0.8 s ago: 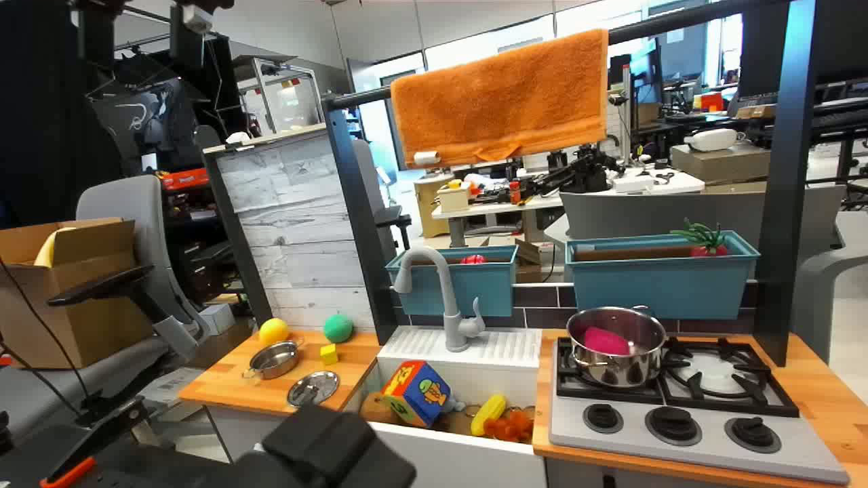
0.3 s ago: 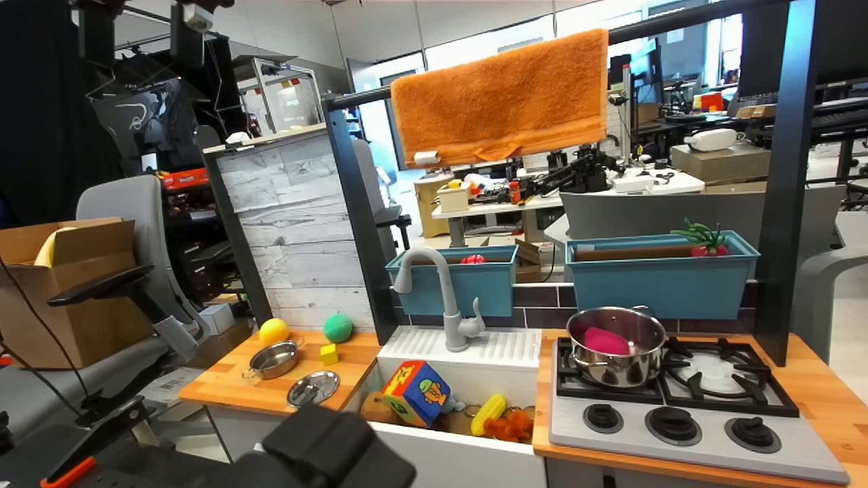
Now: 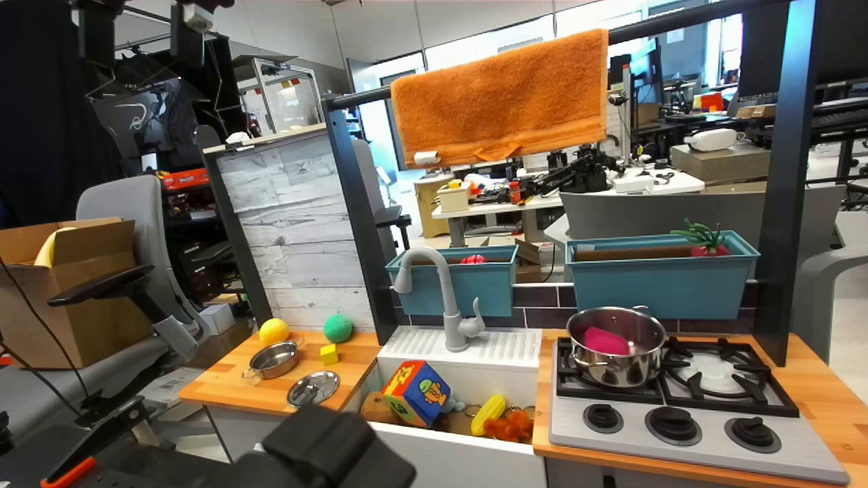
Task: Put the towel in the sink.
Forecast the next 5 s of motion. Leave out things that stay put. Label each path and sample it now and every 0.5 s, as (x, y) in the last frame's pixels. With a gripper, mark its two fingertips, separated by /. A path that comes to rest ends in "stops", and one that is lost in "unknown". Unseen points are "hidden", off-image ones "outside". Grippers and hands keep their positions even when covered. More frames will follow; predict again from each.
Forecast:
gripper: (182, 63)/(100, 63) (182, 63)/(100, 63) (182, 63)/(100, 63) (220, 64)/(144, 62) (269, 19)/(208, 7) (297, 16)/(253, 5) (387, 15)/(355, 6) (449, 38)/(421, 28) (466, 78)/(441, 68) (461, 88)/(446, 80) (454, 84)/(452, 83)

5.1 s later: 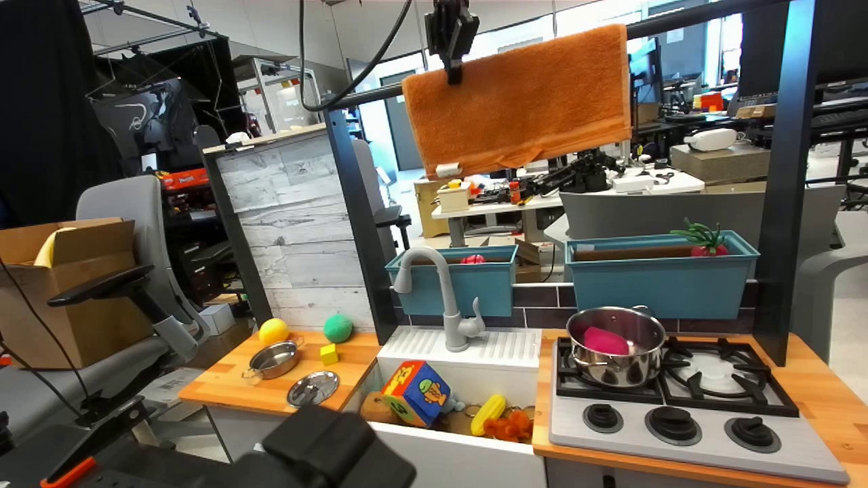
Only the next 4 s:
orange towel: (519, 102) (472, 118) (356, 220) (376, 232) (432, 253) (471, 289) (506, 306) (515, 371) (514, 375)
gripper: (454, 84)/(453, 84) (414, 85)/(413, 85) (352, 133)/(350, 133) (345, 140)/(343, 141) (405, 167)/(403, 168) (468, 216)/(467, 216) (517, 241)/(516, 241) (535, 239)/(520, 240) (544, 233)/(509, 235)

